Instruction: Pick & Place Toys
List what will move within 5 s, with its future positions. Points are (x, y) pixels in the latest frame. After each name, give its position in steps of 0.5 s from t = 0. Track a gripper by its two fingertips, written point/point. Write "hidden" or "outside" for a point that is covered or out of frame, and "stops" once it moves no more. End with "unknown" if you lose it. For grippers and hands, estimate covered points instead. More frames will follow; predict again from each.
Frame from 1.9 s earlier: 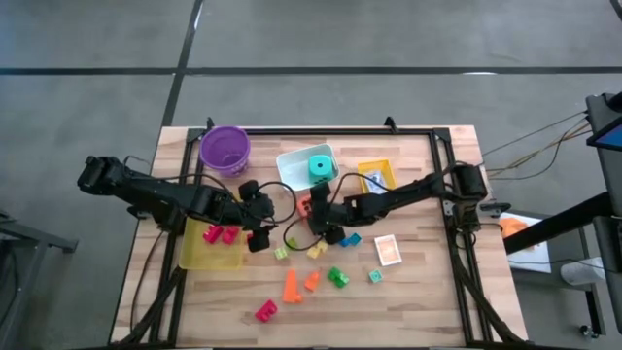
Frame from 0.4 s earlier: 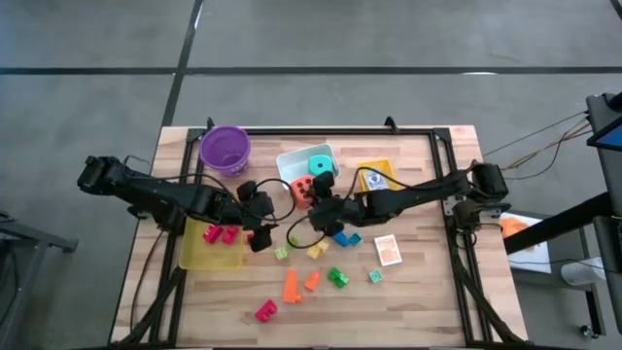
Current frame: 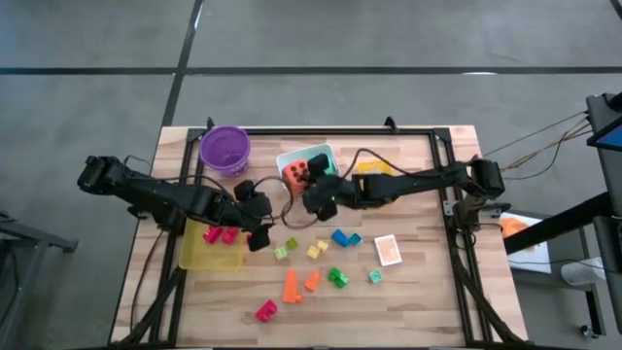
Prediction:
orange foam die: (297, 176) (293, 157) (292, 156) (294, 164) (295, 170) stops
robot's left gripper: (270, 207)/(275, 224) (263, 207)/(266, 216) (253, 208)/(256, 215) (252, 207)/(255, 214) (253, 208)/(255, 214) (253, 208)/(255, 214) (253, 208)/(255, 214) (253, 208)/(255, 214) (253, 208)/(255, 214) (262, 206)/(265, 212) (266, 206)/(269, 212)
robot's right gripper: (303, 184)/(302, 178) (298, 166)/(297, 159) (294, 164)/(293, 159) (297, 170)/(296, 166) (297, 180)/(296, 176) (297, 180)/(296, 177) (297, 184)/(295, 176) (300, 186)/(296, 166) (298, 182)/(296, 160) (329, 207)/(332, 184) (359, 233)/(374, 216)

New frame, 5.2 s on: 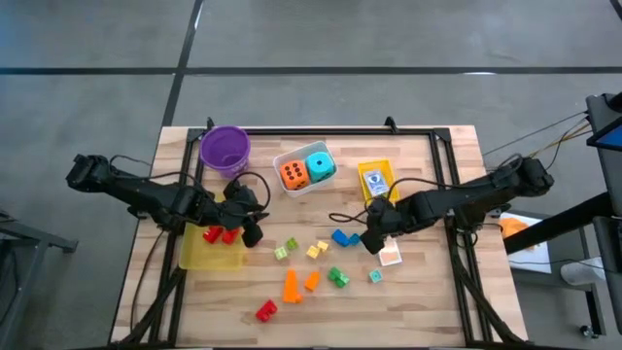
robot's right gripper: (368, 238)/(384, 224) (377, 251)/(396, 242) (376, 252)/(395, 243) (379, 253)/(398, 243) (382, 253)/(401, 242) (387, 255)/(400, 244) (394, 250)/(396, 248) (390, 246)/(392, 244) (377, 237)/(379, 234) (374, 199)/(376, 196) (377, 180)/(379, 179)

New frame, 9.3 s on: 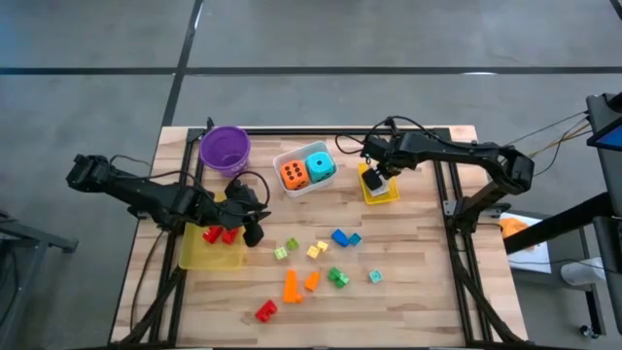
robot's left gripper: (268, 207)/(271, 213) (268, 207)/(271, 213) (268, 207)/(271, 213) (268, 207)/(271, 213) (268, 207)/(271, 213) (268, 212)/(271, 218) (276, 229)/(276, 235) (276, 235)/(277, 250) (278, 241)/(280, 263) stops
robot's right gripper: (386, 171)/(386, 171) (384, 173)/(384, 173) (381, 178)/(381, 178) (378, 181)/(378, 181) (371, 199)/(371, 199) (367, 205)/(375, 196) (363, 209)/(370, 197) (356, 212)/(364, 199) stops

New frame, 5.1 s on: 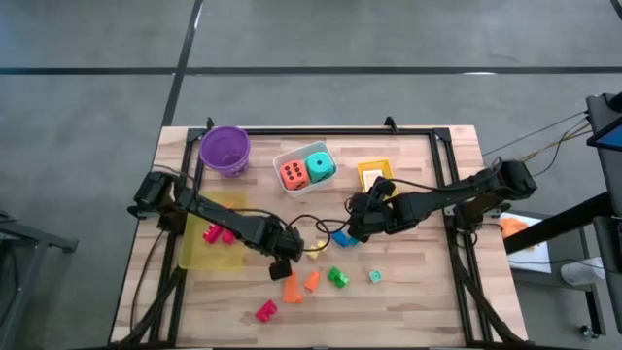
robot's left gripper: (280, 240)/(284, 262) (279, 243)/(283, 262) (280, 249)/(281, 257) (272, 246)/(273, 254) (245, 230)/(247, 238) (215, 208)/(220, 214) (215, 207)/(221, 211) (210, 211)/(217, 214) (220, 213)/(226, 217) (219, 214)/(227, 219) (214, 213)/(228, 223)

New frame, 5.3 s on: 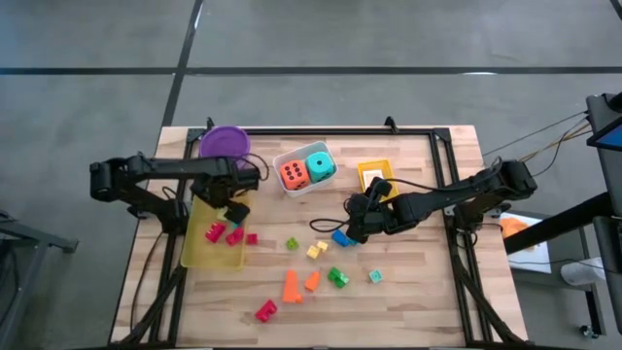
robot's left gripper: (213, 206)/(227, 217) (250, 213)/(252, 232) (253, 223)/(250, 242) (257, 231)/(254, 249) (254, 229)/(253, 247) (253, 231)/(251, 249) (254, 237)/(253, 244) (253, 231)/(250, 247) (253, 234)/(251, 241) (253, 233)/(251, 240) (263, 230)/(260, 237)

